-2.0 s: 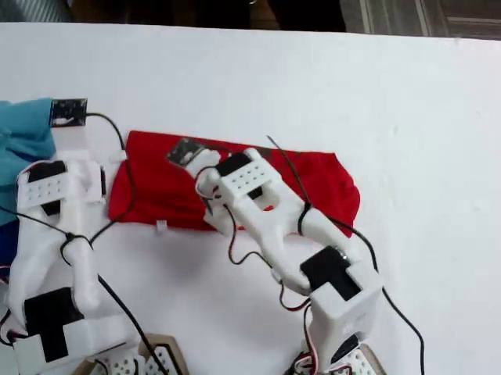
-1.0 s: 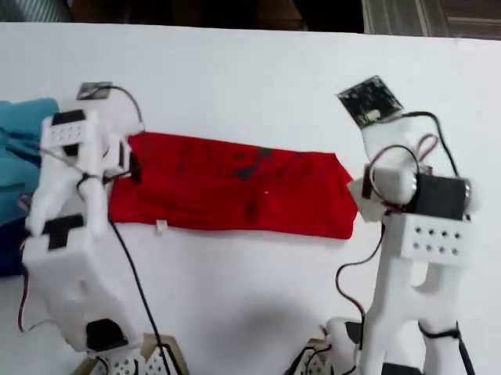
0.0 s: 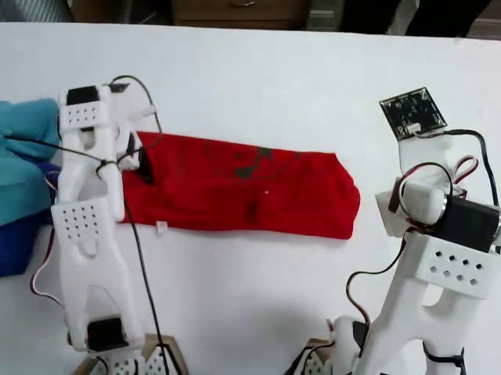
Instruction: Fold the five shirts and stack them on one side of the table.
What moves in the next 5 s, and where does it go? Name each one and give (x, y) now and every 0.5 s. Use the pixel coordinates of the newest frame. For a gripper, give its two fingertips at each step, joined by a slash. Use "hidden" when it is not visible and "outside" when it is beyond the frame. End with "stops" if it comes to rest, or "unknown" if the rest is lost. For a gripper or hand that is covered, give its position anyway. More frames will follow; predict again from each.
red shirt: (234, 186) (222, 187) (205, 187) (219, 187) (247, 186) (257, 183) (257, 189) (260, 194) stops
left gripper: (122, 183)/(150, 184) (122, 179)/(130, 179) (108, 179)/(115, 179) (152, 172)/(159, 173) (230, 179)/(237, 182) (271, 177)/(280, 181) (286, 172)/(301, 175) (261, 179)/(270, 181) (246, 161)/(258, 161) (204, 158)/(217, 156) (142, 168)/(153, 165)
right gripper: (384, 216)/(393, 221) (379, 223)/(387, 227) (389, 252)/(397, 256) (387, 275)/(395, 278) (387, 275)/(395, 278) (387, 275)/(395, 278) (387, 275)/(395, 278) (387, 275)/(395, 278) (388, 275)/(396, 278) (364, 238)/(373, 240) (324, 176)/(336, 177)

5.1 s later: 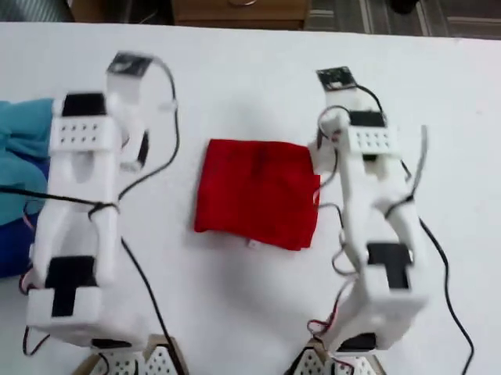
red shirt: (259, 192) (259, 192) (259, 192) (259, 191) (261, 180) stops
left gripper: (130, 170)/(141, 167) (111, 195)/(121, 192) (111, 195)/(121, 192) (111, 195)/(121, 192) (111, 195)/(121, 192) (111, 197)/(121, 195) (97, 198)/(106, 196) (90, 196)/(100, 193) (83, 194)/(93, 191) (79, 192)/(88, 188) (79, 190)/(88, 186)
right gripper: (315, 164)/(328, 165) (301, 152)/(318, 152) (296, 161)/(308, 158) (296, 159)/(303, 158) (295, 133)/(302, 132) (294, 134)/(307, 133) (247, 161)/(261, 160) (253, 164)/(266, 163) (259, 168)/(272, 166) (261, 175)/(274, 172) (260, 189)/(271, 185)

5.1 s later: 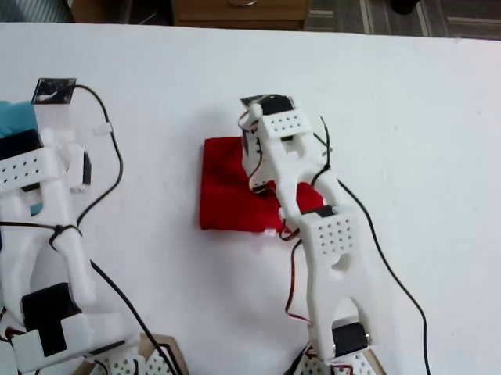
red shirt: (261, 184) (307, 160) (353, 136) (392, 117) (399, 118) stops
left gripper: (79, 190)/(88, 186) (70, 193)/(79, 189) (61, 196)/(70, 192) (53, 198)/(63, 195) stops
right gripper: (259, 192)/(270, 187) (310, 169)/(320, 167) (361, 146)/(370, 147) (403, 128)/(410, 132) (405, 127)/(413, 131) (397, 119)/(408, 122) (354, 131)/(365, 135) (356, 135)/(366, 139) (372, 135)/(382, 139) (389, 135)/(398, 139) (413, 121)/(422, 124)

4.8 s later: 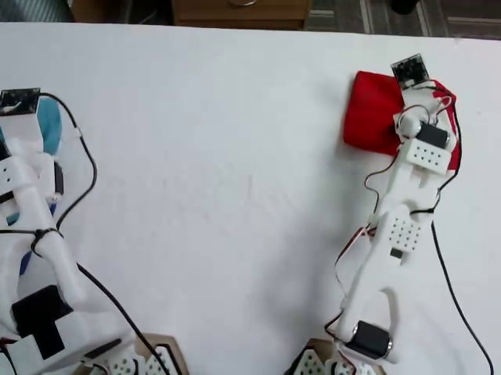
teal shirt with cartoon print: (22, 159) (22, 159) (22, 159) (22, 159) (23, 158) (34, 148) (91, 135) (165, 162) (188, 174) (193, 178) (193, 178)
left gripper: (53, 199)/(63, 195) (51, 199)/(60, 195) outside outside outside (50, 122)/(58, 119) (166, 120)/(175, 121) (255, 179)/(261, 184) (229, 165)/(245, 171) (164, 159)/(187, 162) (104, 178)/(132, 180)
right gripper: (399, 135)/(408, 139) (418, 110)/(427, 114) (420, 100)/(429, 105) (411, 128)/(420, 133) (366, 215)/(376, 221) (331, 283)/(340, 287) (329, 293)/(337, 296) (344, 295)/(352, 298) stops

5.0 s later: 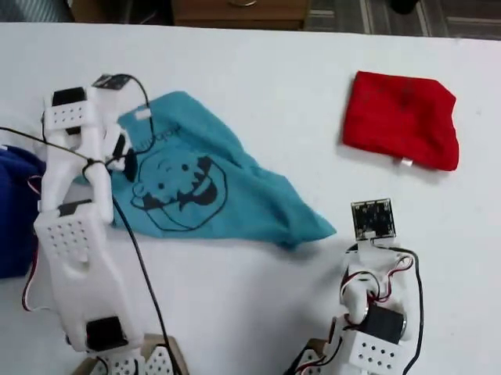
left gripper: (104, 178)/(132, 180) (131, 170)/(152, 176) (85, 182)/(112, 182) (79, 182)/(100, 181) (96, 171)/(105, 170) (97, 138)/(106, 136) (102, 120)/(110, 118) (115, 136)/(123, 134) (120, 137)/(128, 135) stops
right gripper: (347, 295)/(355, 298) (347, 295)/(355, 298) (346, 295)/(355, 298) (344, 295)/(353, 298) (344, 295)/(353, 298) (344, 295)/(353, 298) (344, 295)/(352, 298) (320, 255)/(358, 227) (302, 226)/(338, 207) (285, 221)/(313, 211) (268, 221)/(288, 218)

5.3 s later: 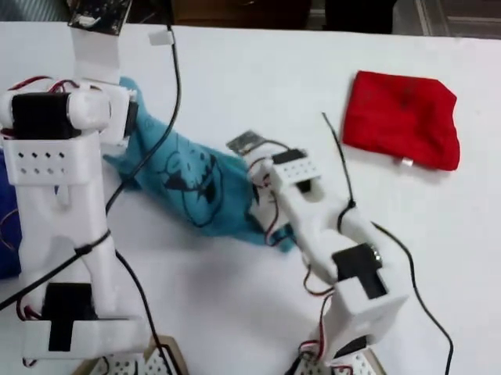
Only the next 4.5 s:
teal shirt with cartoon print: (198, 178) (216, 139) (233, 100) (231, 115) (230, 130) (228, 145) (228, 145) (230, 140) (233, 130) (218, 127)
left gripper: (121, 136)/(128, 134) (103, 128)/(112, 126) (86, 120)/(96, 117) (92, 123)/(102, 121) (99, 127)/(108, 126) (105, 131)/(114, 130) (111, 134)/(120, 133) (113, 137)/(121, 136) (110, 132)/(119, 131) (106, 115)/(115, 114)
right gripper: (258, 220)/(273, 222) (315, 140)/(326, 139) (371, 59)/(379, 56) (333, 88)/(345, 84) (294, 117)/(311, 112) (256, 145)/(277, 141) (209, 186)/(224, 185) (213, 176)/(222, 175) (245, 136)/(253, 135) (282, 105)/(291, 103)

